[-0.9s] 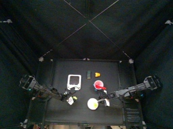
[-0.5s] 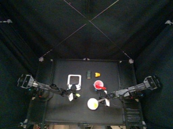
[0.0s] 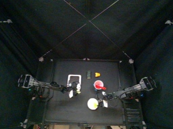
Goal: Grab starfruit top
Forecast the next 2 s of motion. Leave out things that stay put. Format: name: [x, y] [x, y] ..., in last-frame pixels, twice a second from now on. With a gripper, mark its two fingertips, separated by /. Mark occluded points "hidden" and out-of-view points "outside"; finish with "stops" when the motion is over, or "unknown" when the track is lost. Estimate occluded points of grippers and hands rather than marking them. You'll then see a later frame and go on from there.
robot's right gripper: [98, 106]/[97, 100] [96, 107]/[95, 101] [95, 108]/[94, 101] stops

